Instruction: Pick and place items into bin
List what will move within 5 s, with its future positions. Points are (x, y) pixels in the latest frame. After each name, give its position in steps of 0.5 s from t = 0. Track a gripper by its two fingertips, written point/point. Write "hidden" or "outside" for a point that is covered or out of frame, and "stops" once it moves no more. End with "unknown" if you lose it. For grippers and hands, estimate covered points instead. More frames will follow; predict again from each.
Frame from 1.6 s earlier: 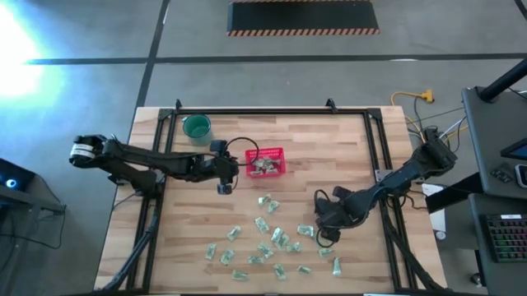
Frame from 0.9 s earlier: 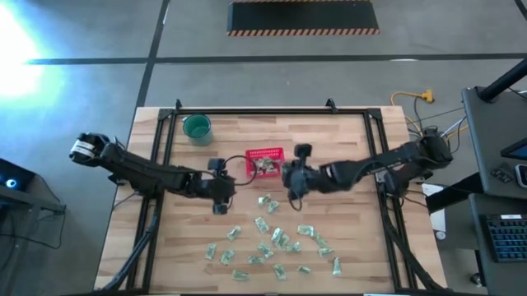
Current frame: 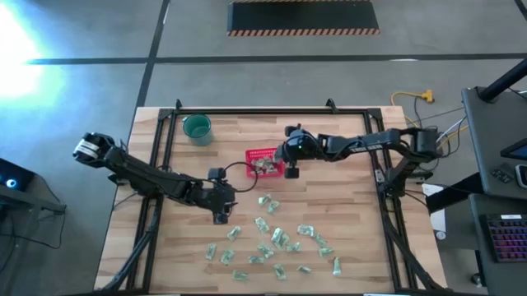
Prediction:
pale green wrapped candy: (234, 234) (234, 234) (234, 234) hidden hidden hidden hidden hidden hidden hidden (261, 165)
robot's left gripper: (236, 190)/(237, 201) (237, 210)/(236, 221) (240, 222)/(239, 233) (240, 223)/(240, 233) (236, 225)/(237, 232) (236, 228)/(236, 229) (239, 203)/(239, 203) (245, 171)/(245, 171) (256, 156)/(256, 156) (259, 157)/(259, 157) (261, 156)/(261, 162)
robot's right gripper: (276, 155)/(276, 153) (278, 160)/(278, 151) (287, 161)/(287, 154) (291, 162)/(290, 156) (292, 162)/(292, 156) (293, 163)/(293, 157) (301, 173)/(301, 167) (302, 193)/(303, 187) (302, 205)/(303, 199) stops

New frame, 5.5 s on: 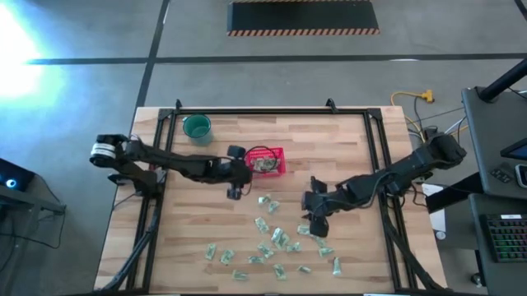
pale green wrapped candy: (306, 230) (306, 230) (306, 230) (306, 230) (306, 230) (306, 230) (306, 228) (306, 226) (305, 223) (295, 198) (275, 165)
robot's left gripper: (250, 168)/(249, 175) (239, 192)/(238, 199) (237, 198)/(236, 206) stops
robot's right gripper: (303, 217)/(303, 211) (307, 230)/(307, 223) (309, 230)/(309, 223) (309, 230)/(310, 224) (310, 232)/(310, 223) (307, 234)/(308, 224) (308, 232)/(309, 224) (309, 227)/(310, 222) (308, 222)/(308, 222) (295, 198)/(295, 198) (279, 160)/(279, 160)

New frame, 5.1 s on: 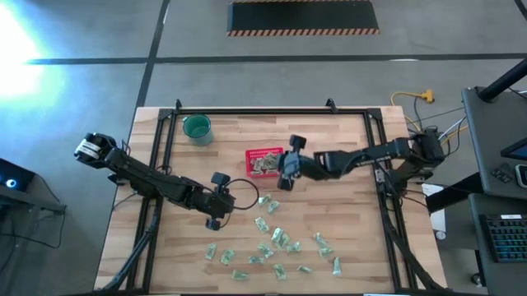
robot's left gripper: (235, 199)/(234, 207) (236, 199)/(235, 207) (233, 206)/(231, 214) (229, 231)/(226, 239) (232, 244)/(228, 252) (232, 247)/(228, 254) (231, 248)/(228, 255) (230, 251)/(228, 254) (231, 253)/(230, 255) (234, 253)/(229, 261) (235, 257)/(228, 268)
robot's right gripper: (277, 158)/(277, 158) (277, 156)/(277, 155) (277, 159)/(279, 152) (284, 174)/(284, 167) (284, 175)/(284, 169) stops

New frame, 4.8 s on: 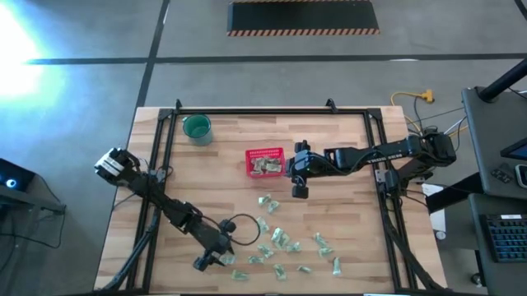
pale green wrapped candy: (227, 259) (229, 260) (229, 260) hidden hidden hidden (264, 162) stops
robot's left gripper: (233, 255)/(226, 266) (236, 258)/(229, 269) (232, 261)/(230, 263) (237, 247)/(237, 247) (247, 196)/(247, 196) (256, 160)/(256, 160) (264, 157)/(264, 157) (265, 153)/(266, 159) (247, 164)/(246, 173) (233, 182)/(232, 192) (230, 186)/(228, 195)
robot's right gripper: (285, 175)/(286, 171) (285, 175)/(286, 172) (285, 175)/(286, 172) (285, 176)/(286, 172) (285, 175)/(285, 172) (301, 181)/(302, 178) (303, 182)/(303, 179) (301, 182)/(302, 179) (307, 198)/(308, 196) (320, 221)/(320, 218) (318, 231)/(319, 228)

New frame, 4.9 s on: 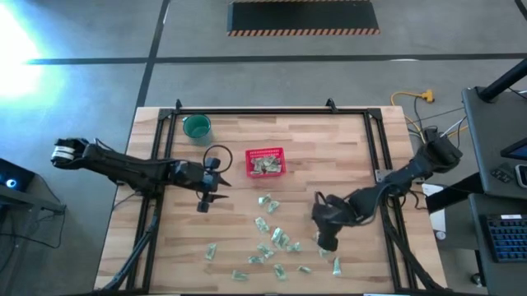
pale green wrapped candy: (320, 240) (320, 240) (320, 240) (320, 240) (319, 239) (319, 237) (316, 233) (306, 214) (291, 181) (277, 160) (271, 155)
robot's left gripper: (230, 186)/(229, 195) (230, 187)/(228, 196) (230, 187)/(228, 196) (230, 187)/(228, 196) (230, 187)/(228, 196) (230, 187)/(228, 196) (229, 187)/(227, 196) (231, 187)/(229, 196) (235, 181)/(233, 190) (235, 166)/(236, 176) (237, 171)/(238, 180)
robot's right gripper: (320, 230)/(320, 227) (316, 245)/(317, 241) (315, 247)/(317, 240) (318, 244)/(322, 235) (319, 242)/(323, 233) (320, 238)/(322, 232) (320, 234)/(320, 234) (307, 214)/(307, 214) (294, 179)/(294, 179) (277, 159)/(277, 159) (274, 154)/(274, 154)

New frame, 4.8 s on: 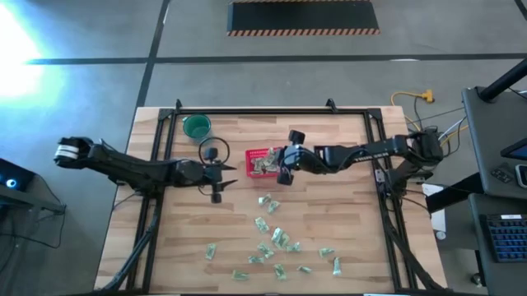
robot's left gripper: (236, 169)/(237, 178) (237, 171)/(238, 180) (238, 173)/(238, 182) (231, 194)/(230, 203) (238, 200)/(236, 209) (259, 197)/(258, 205) (262, 195)/(262, 204) (262, 195)/(262, 203) (262, 194)/(262, 203) (261, 197)/(261, 202) (261, 201)/(261, 202)
robot's right gripper: (276, 154)/(276, 154) (274, 155)/(274, 155) (272, 155)/(272, 154) (274, 161)/(275, 154) (278, 163)/(279, 158) (283, 165)/(283, 161) stops

